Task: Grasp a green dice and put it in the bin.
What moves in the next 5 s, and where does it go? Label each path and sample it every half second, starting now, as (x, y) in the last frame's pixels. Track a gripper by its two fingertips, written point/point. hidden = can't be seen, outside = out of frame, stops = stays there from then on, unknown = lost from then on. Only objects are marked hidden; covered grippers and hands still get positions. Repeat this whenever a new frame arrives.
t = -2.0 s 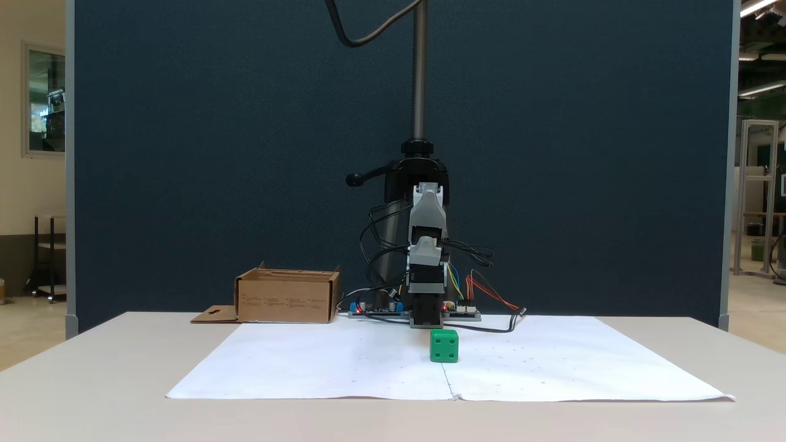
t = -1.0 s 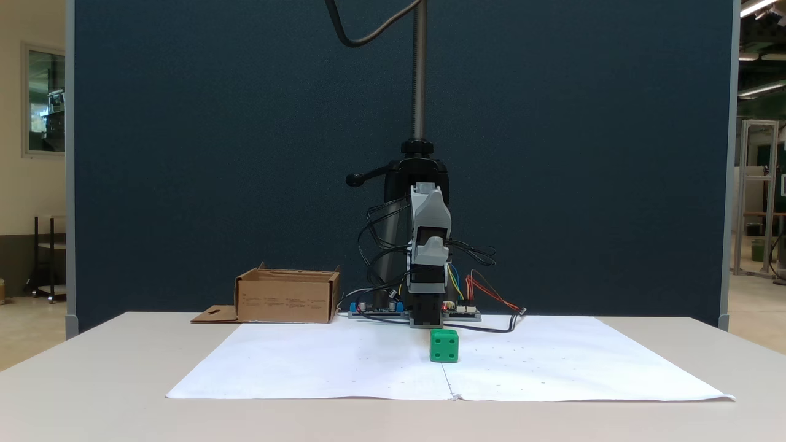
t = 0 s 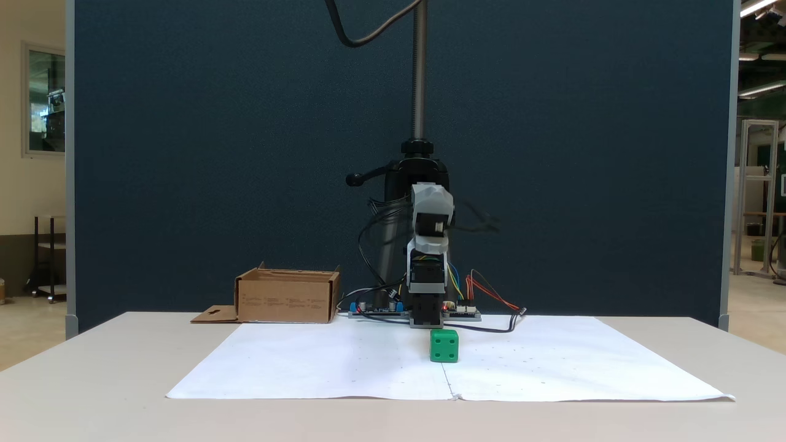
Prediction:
gripper: (440, 158)/(438, 199) (442, 142)/(445, 184) (460, 244)/(458, 258) (415, 229)/(425, 247) (436, 239)/(437, 255) (441, 244)/(440, 258) (450, 245)/(447, 259) (454, 261)/(450, 274) (452, 284)/(448, 291) (453, 294)/(450, 300) (451, 313)/(448, 317)

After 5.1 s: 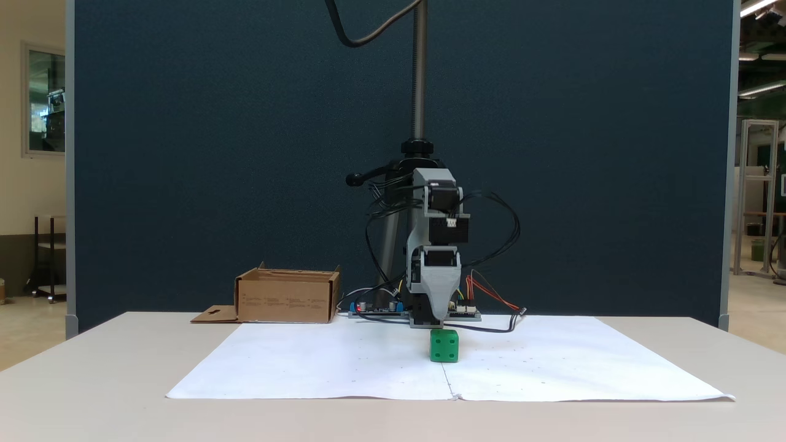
green dice: (445, 346) (445, 346) (445, 346) (445, 346) (445, 346) (445, 346) (445, 346) (445, 340) (444, 301) (412, 265) (333, 243)
gripper: (451, 315)/(448, 319) (451, 317)/(449, 322) (451, 337)/(449, 338) (451, 353)/(450, 349) (455, 358)/(452, 356) (454, 362)/(452, 359) (448, 367)/(448, 364) (447, 370)/(447, 368) (448, 320)/(447, 319) (404, 268)/(410, 272) (281, 243)/(297, 251)

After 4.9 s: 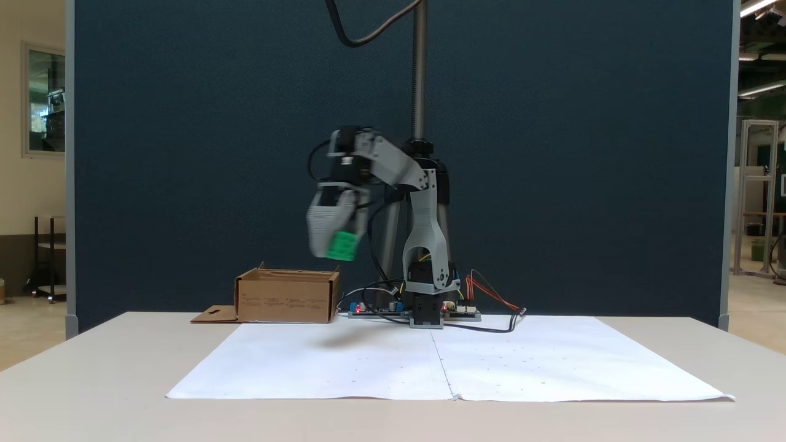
green dice: (343, 246) (295, 233) (290, 247) hidden hidden hidden hidden hidden hidden hidden hidden
gripper: (305, 245)/(319, 252) (255, 230)/(272, 237) (254, 248)/(270, 254) (254, 249)/(275, 255) (242, 240)/(272, 251) (277, 193)/(303, 218) (417, 200)/(418, 230) (419, 252)/(419, 282) (421, 280)/(421, 311) (432, 218)/(430, 259) (443, 194)/(442, 232)

